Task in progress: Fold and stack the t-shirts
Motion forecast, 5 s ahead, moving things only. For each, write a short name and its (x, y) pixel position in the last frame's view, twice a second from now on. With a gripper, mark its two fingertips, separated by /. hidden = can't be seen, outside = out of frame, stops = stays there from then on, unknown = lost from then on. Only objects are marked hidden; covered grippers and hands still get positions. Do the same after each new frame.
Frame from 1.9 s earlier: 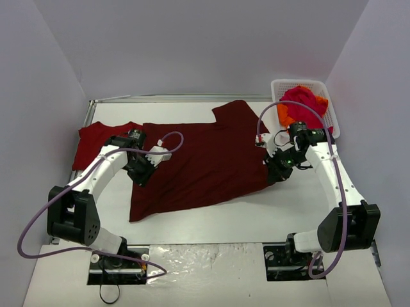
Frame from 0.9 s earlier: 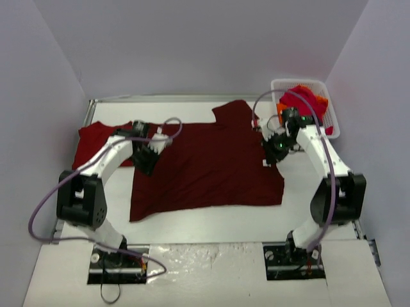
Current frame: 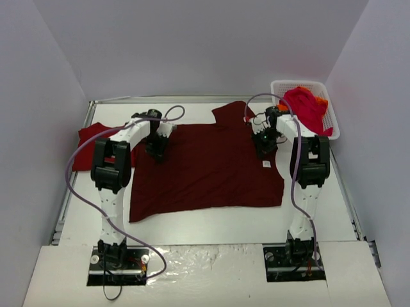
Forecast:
maroon t-shirt: (206, 162) (205, 152) (206, 143) stops
left gripper: (151, 158)/(161, 162) (155, 143)/(160, 145) (155, 135)/(160, 136) (142, 114)/(153, 117) (138, 146)/(150, 150) (136, 152)/(147, 156) stops
right gripper: (259, 157)/(269, 155) (258, 144)/(262, 143) (256, 134)/(260, 133) (253, 122)/(264, 119) (258, 157)/(269, 153) (257, 165)/(266, 162) (255, 171)/(261, 168) (253, 177)/(259, 174) (249, 174)/(258, 168) (248, 169)/(257, 163) (250, 169)/(257, 164)

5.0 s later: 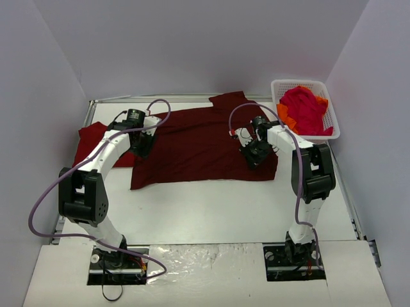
right gripper: (250, 169)/(258, 164) (250, 172)/(256, 169) (250, 172)/(256, 169) (254, 165)/(261, 162) (252, 167)/(261, 162) (250, 167)/(260, 162) (252, 168)/(259, 165) (253, 167)/(258, 165) (260, 166)/(264, 164) (257, 187)/(262, 185) (251, 192)/(258, 187)

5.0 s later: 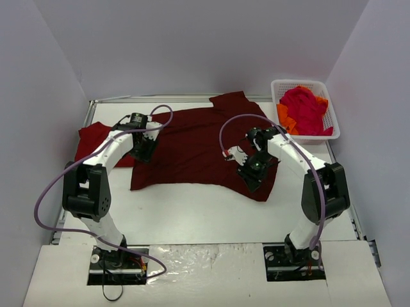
right gripper: (250, 192)/(258, 187) (240, 178)/(248, 173) (236, 173)/(243, 169) (236, 172)/(241, 169) (238, 170)/(242, 168) (234, 183)/(238, 182) (231, 206)/(235, 206) (232, 195)/(240, 192) (245, 189)/(253, 186) (247, 198)/(252, 198) (243, 203)/(249, 204)

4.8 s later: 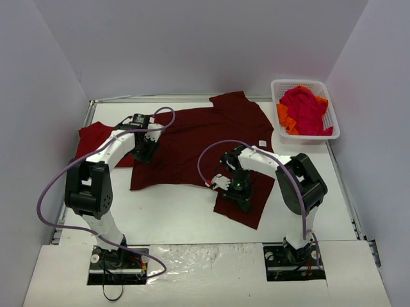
maroon t-shirt: (211, 153) (211, 153) (211, 153) (210, 153) (210, 153) (210, 153) (210, 153) (211, 151) (212, 147) stops
left gripper: (138, 161)/(149, 165) (146, 161)/(157, 167) (153, 167)/(163, 174) (158, 180)/(166, 189) (155, 177)/(163, 185) (151, 166)/(160, 172) (152, 166)/(159, 171) (153, 163)/(158, 166) (155, 154)/(158, 156) (150, 150)/(156, 152) (134, 149)/(144, 156)
right gripper: (242, 210)/(247, 211) (245, 191)/(252, 189) (248, 182)/(256, 177) (250, 181)/(259, 176) (255, 175)/(263, 170) (261, 165)/(270, 161) (266, 162)/(273, 159) (267, 161)/(272, 159) (266, 153)/(271, 152) (267, 146)/(273, 144) (269, 136)/(280, 132)

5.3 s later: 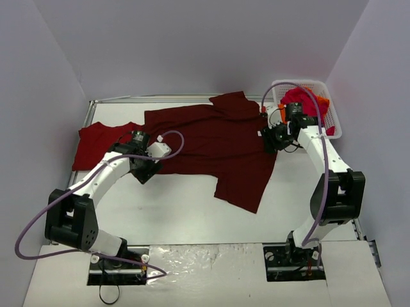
left gripper: (135, 177)/(143, 184) (138, 179)/(143, 187) (139, 173)/(143, 179) (140, 175)/(143, 178) (140, 171)/(143, 173) (142, 174)/(145, 176) (143, 178)/(146, 179) stops
right gripper: (266, 153)/(277, 151) (264, 160)/(275, 158) (265, 164)/(274, 161) (265, 164)/(274, 161) (266, 173)/(277, 168) (257, 191)/(269, 191) (246, 206)/(260, 211) (241, 213)/(256, 218) (241, 213)/(255, 217) (245, 211)/(256, 214) (251, 208)/(257, 210)

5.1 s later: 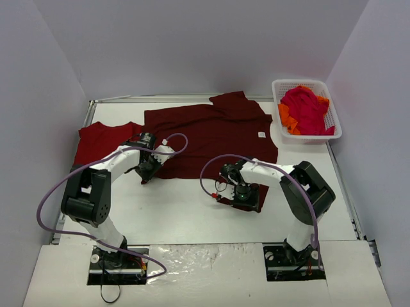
left gripper: (142, 179)/(145, 181) (140, 185)/(143, 186) (133, 193)/(136, 194) (131, 196)/(134, 198) (134, 192)/(137, 194) (135, 189)/(138, 191) (135, 184)/(138, 185) (135, 178)/(138, 180) (137, 173)/(140, 174) (138, 168)/(141, 170) (137, 166)/(141, 168)
right gripper: (252, 208)/(257, 210) (254, 204)/(259, 205) (267, 207)/(271, 207) (270, 200)/(274, 200) (270, 188)/(274, 187) (272, 182)/(276, 181) (274, 168)/(278, 167) (266, 155)/(270, 154) (262, 148)/(266, 147) (259, 146)/(263, 144) (257, 144)/(261, 143)

